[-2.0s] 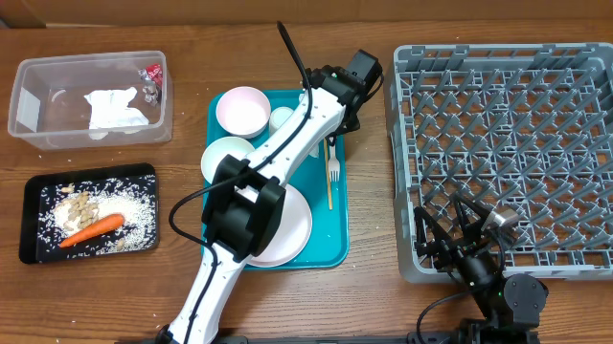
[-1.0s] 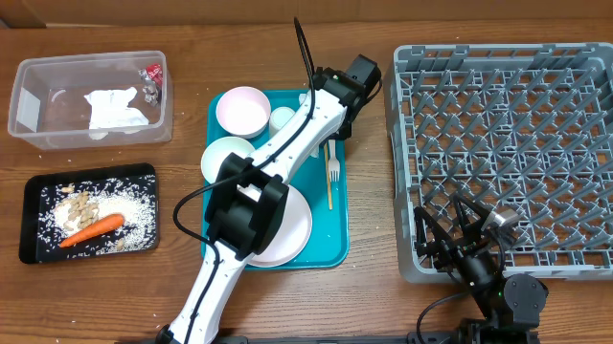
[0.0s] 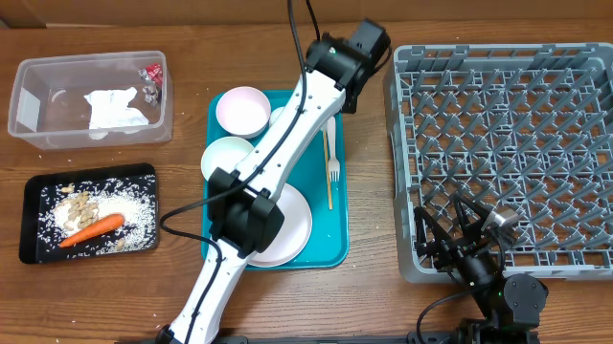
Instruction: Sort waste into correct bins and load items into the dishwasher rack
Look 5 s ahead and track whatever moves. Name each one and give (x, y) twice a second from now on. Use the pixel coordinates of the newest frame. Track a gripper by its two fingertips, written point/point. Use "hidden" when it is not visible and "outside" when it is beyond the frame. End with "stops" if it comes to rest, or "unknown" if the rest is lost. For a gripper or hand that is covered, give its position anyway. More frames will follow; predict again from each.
crumpled white napkin: hidden hidden (155, 92) (147, 101) (140, 109) (134, 117) stops
red foil wrapper: (151, 82) (151, 82) (150, 84) (143, 91) (135, 99) (129, 105) stops
robot's left gripper: (319, 100)/(319, 100) (197, 53)/(198, 52) (139, 80)/(139, 80) (69, 129)/(90, 106) (74, 117)/(106, 80) (136, 82)/(183, 57) (61, 103)/(103, 66) stops
robot's right gripper: (417, 207)/(454, 194) (417, 207)/(454, 194) (417, 207)/(454, 194) (417, 207)/(454, 194) (417, 207)/(454, 194) (418, 207)/(455, 193) (427, 230)/(437, 197) (453, 172)/(487, 147) (354, 114)/(406, 103) (273, 187)/(317, 173) (289, 208)/(322, 197)

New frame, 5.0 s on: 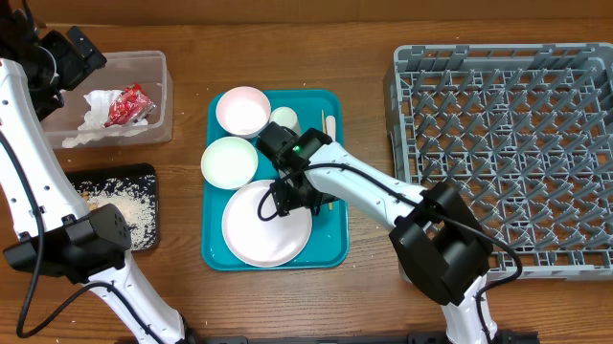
pale pink plate: (266, 223) (267, 223) (280, 215) (352, 171) (485, 98) (564, 62) (562, 80) (559, 99) (558, 106) stops
robot's right gripper: (289, 208)/(322, 197) (302, 212)/(317, 208) (315, 217)/(315, 217) (411, 152)/(412, 152) (608, 74)/(608, 74) outside (586, 80)/(609, 80) (443, 57)/(495, 46) (291, 79)/(335, 70) (258, 124)/(297, 111) (272, 127)/(295, 119)

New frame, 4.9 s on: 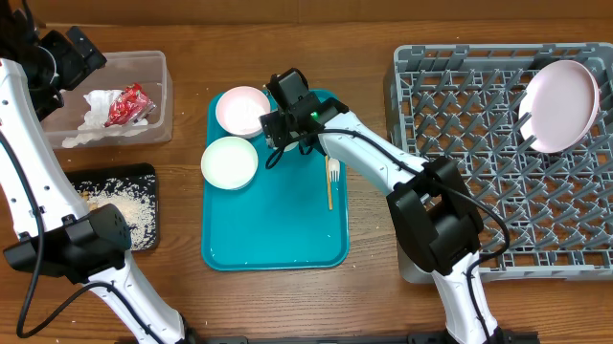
white cup: (284, 128) (302, 122) (444, 104) (498, 101) (494, 108) (490, 115) stops
robot's right gripper: (270, 129)/(297, 120) (298, 107)/(324, 101) (491, 60)/(522, 71) (485, 83)/(525, 100) (378, 51)/(416, 60) (253, 149)/(289, 150) (215, 182)/(244, 165) (223, 199)/(248, 178) (237, 196)/(246, 188) (233, 189)/(242, 182) (235, 194)/(245, 186)

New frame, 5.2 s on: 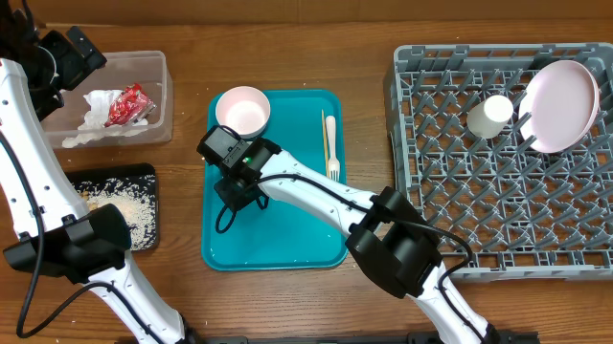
white bowl: hidden (262, 175) (378, 125) (515, 130) (523, 153) (491, 140) (485, 143) (503, 140) (517, 151) (521, 178) (522, 179)
robot's right gripper: (235, 196)/(245, 189) (244, 188)/(244, 188) (382, 82)/(383, 82) (552, 102)/(552, 102) (524, 146)/(524, 146) (494, 138)/(494, 138) (489, 143)/(489, 143) (500, 137)/(500, 138) (543, 151)/(548, 160) (548, 173)/(556, 185) (345, 97)/(382, 93)

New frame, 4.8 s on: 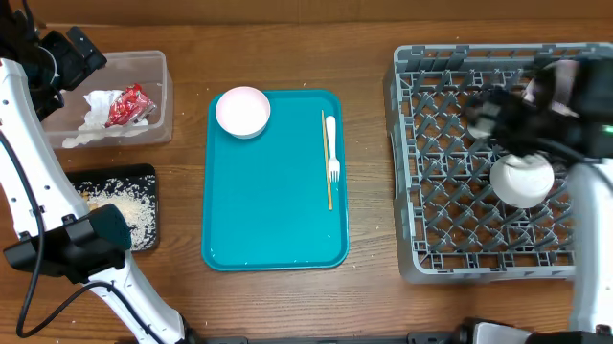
pink bowl: (243, 112) (243, 112) (244, 112) (246, 114) (258, 128) (264, 136) (265, 136) (266, 138) (293, 124) (397, 97) (513, 145)
robot's right gripper: (455, 108)/(489, 128) (237, 139)/(269, 116) (244, 120)/(277, 106) (269, 119)/(294, 115) (290, 125)/(292, 124) (250, 126)/(268, 118) (233, 167)/(250, 153) (241, 168)/(253, 158) (260, 146)/(260, 146) (394, 83)/(394, 83) (539, 127)/(539, 127)

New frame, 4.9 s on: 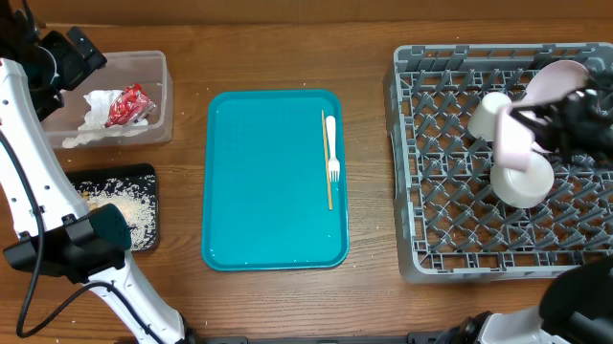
pink bowl: (513, 139) (511, 170) (449, 125) (437, 125) (453, 142) (464, 163) (468, 174) (470, 180) stops
robot's right gripper: (509, 115)/(509, 116) (506, 152)/(506, 152) (443, 112)/(443, 112) (431, 115)/(431, 115) (450, 114)/(451, 117) (484, 124)/(490, 132) (512, 131)/(519, 138) (502, 172)/(502, 172) (492, 180)/(492, 180) (511, 154)/(517, 158) (555, 165)/(565, 176)

